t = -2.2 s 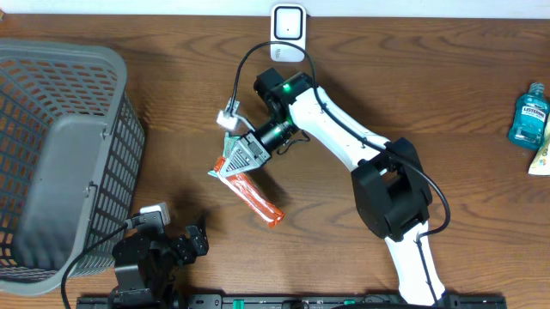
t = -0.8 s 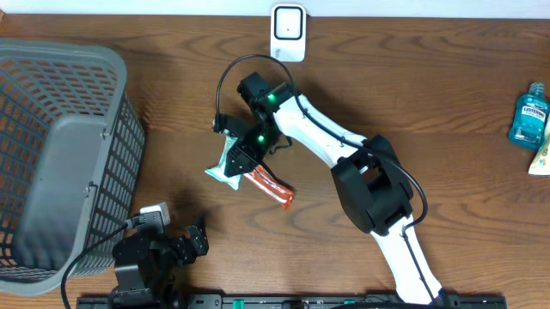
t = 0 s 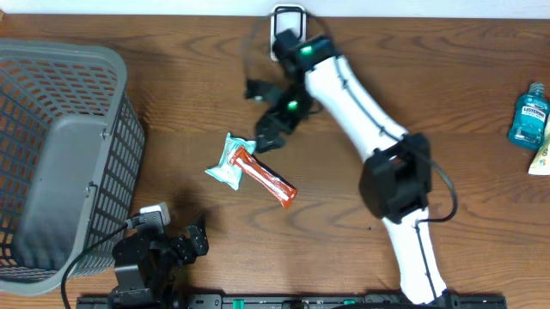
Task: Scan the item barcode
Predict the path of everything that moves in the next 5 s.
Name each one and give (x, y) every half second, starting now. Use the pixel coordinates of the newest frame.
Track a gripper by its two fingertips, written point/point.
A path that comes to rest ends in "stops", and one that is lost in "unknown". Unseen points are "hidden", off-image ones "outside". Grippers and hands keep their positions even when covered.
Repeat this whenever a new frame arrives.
red candy bar: (263, 177) (263, 177) (263, 178) (259, 185) (259, 190) (260, 194) (260, 199) (256, 207) (252, 213) (253, 217) (259, 219)
robot's right gripper: (262, 149)/(279, 128) (273, 171)/(282, 153) (256, 192)/(258, 172) (255, 196)/(256, 176) (250, 198)/(257, 183) (253, 197)/(261, 185) (255, 200)/(264, 190) (248, 215)/(256, 204) (251, 218)/(259, 208) (257, 221)/(260, 218) (264, 218)/(264, 218)

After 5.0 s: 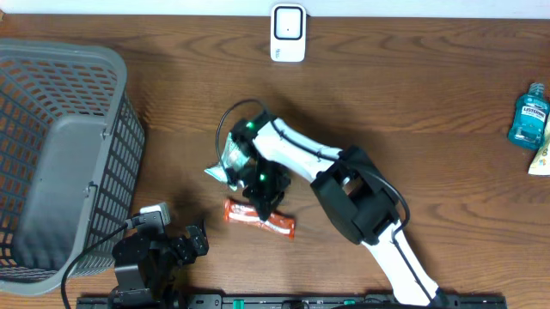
red candy bar: (259, 219) (257, 182) (246, 153) (252, 76) (265, 23) hidden (272, 76) (272, 76) (279, 80) (310, 91) (428, 74)
robot's right gripper: (264, 218)/(264, 218) (254, 188)/(254, 188) (249, 159)/(249, 159) (253, 74)/(253, 74) (285, 4)/(285, 4) outside (289, 47)/(296, 34) (275, 79)/(288, 52) (261, 86)/(269, 74) (294, 95)/(294, 95) (441, 82)/(441, 82)

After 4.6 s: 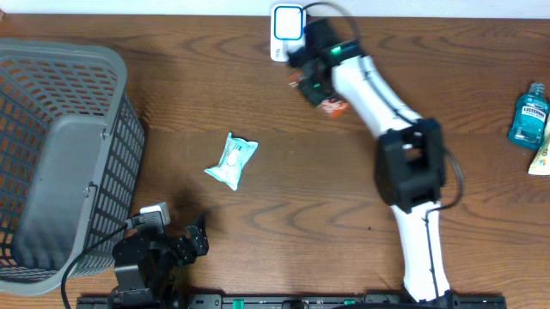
red candy bar: (319, 94) (443, 92) (483, 141) stops
light teal packet: (232, 160) (232, 160) (232, 160) (232, 160) (232, 160) (232, 160) (232, 160) (241, 167) (266, 174) (281, 178) (289, 184)
robot's right gripper: (321, 89)/(321, 89) (472, 95)/(472, 95) (490, 110)/(528, 130) (385, 64)/(422, 86) (273, 106)/(314, 109) (227, 130)/(255, 118) (214, 150)/(226, 138) (223, 168)/(231, 160) (268, 173)/(274, 167) (250, 160)/(261, 149) (262, 190)/(269, 183)

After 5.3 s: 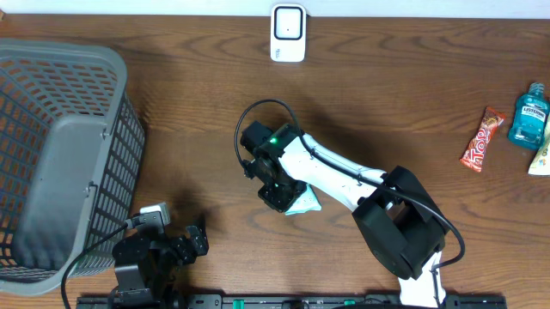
light teal packet: (297, 191) (298, 191) (299, 190) (298, 185) (297, 184) (283, 202) (252, 218) (237, 215) (235, 212) (236, 209) (241, 207)
robot's right gripper: (281, 208)/(285, 203) (264, 192)/(284, 176) (291, 193)/(308, 183) (284, 191)/(301, 181) (298, 197)/(304, 193) (272, 204)/(272, 204) (250, 220)/(250, 220) (236, 213)/(236, 213) (234, 209)/(234, 209) (236, 207)/(236, 207) (239, 209)/(239, 209)

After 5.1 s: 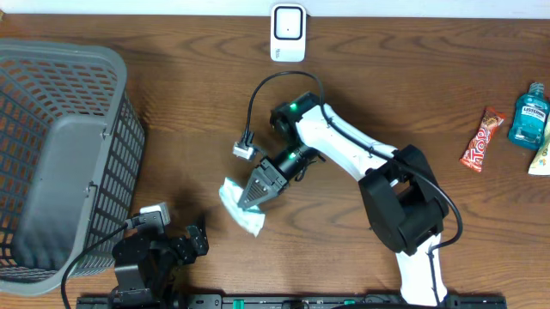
light teal packet: (242, 207) (250, 147) (261, 56) (268, 14) (320, 13) (417, 56) (472, 102) (480, 115) stops
robot's right gripper: (241, 205)/(241, 205) (253, 151)/(253, 151) (263, 54)/(263, 54) (275, 16)/(275, 16) (308, 29)/(308, 29) (428, 61)/(428, 61) (475, 105)/(498, 113) (474, 33)/(520, 57) (488, 48)/outside (544, 134)/outside (510, 134)/outside

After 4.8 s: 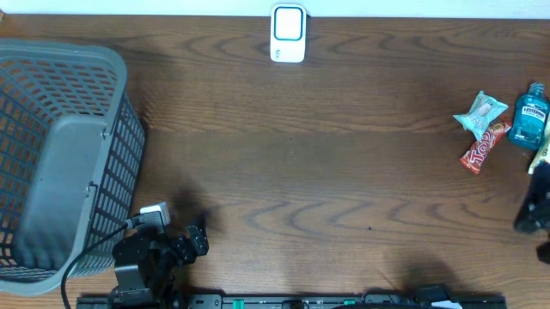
robot's left gripper: (164, 220)/(202, 216) (164, 220)/(202, 216) (164, 220)/(202, 216) (164, 220)/(202, 216) (164, 220)/(202, 216) (164, 220)/(202, 216) (164, 220)/(202, 216) (164, 220)/(202, 216) (163, 220)/(202, 215) (138, 171)/(185, 172) (141, 173)/(187, 175)
robot's right gripper: (538, 156)/outside (466, 138)/(521, 158) (450, 152)/(495, 170) (452, 161)/(493, 179) (448, 169)/(487, 190) (448, 169)/(488, 191) (442, 169)/(486, 188) stops

